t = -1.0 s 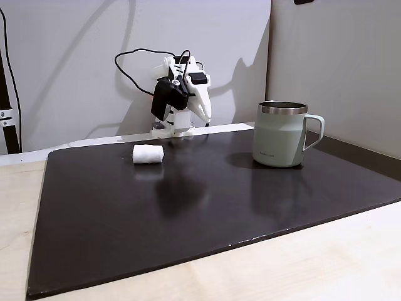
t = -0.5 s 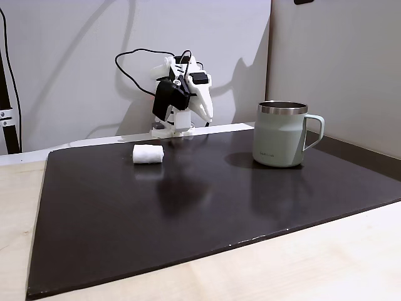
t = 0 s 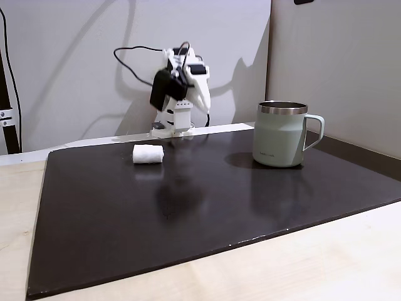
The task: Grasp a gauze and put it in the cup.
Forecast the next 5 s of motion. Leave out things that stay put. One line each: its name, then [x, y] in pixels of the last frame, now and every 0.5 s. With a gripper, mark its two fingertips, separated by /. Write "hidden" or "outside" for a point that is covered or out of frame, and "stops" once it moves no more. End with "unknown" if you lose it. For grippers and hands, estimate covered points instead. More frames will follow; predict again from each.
white gauze roll: [148, 154] [148, 154] [148, 154] [148, 154] [148, 154] [148, 154] [148, 154] [147, 154] [154, 127] [171, 91] [205, 79]
white robot gripper: [208, 114]/[206, 112] [189, 78]/[188, 77] [169, 67]/[168, 67] [163, 81]/[162, 83] [147, 105]/[149, 103] [144, 135]/[145, 128] [149, 159]/[148, 148] [152, 164]/[150, 156] [159, 136]/[158, 131] [176, 100]/[174, 96] [211, 87]/[207, 85]

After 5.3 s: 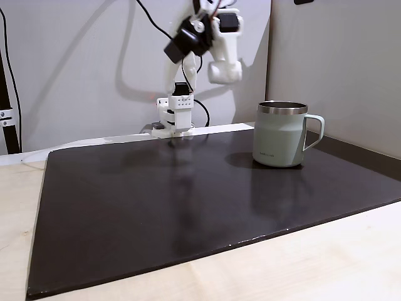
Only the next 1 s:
white gauze roll: [225, 72] [266, 85] [281, 91]
white robot gripper: [232, 80]/[227, 78] [279, 92]/[268, 91] [295, 97]/[282, 96]

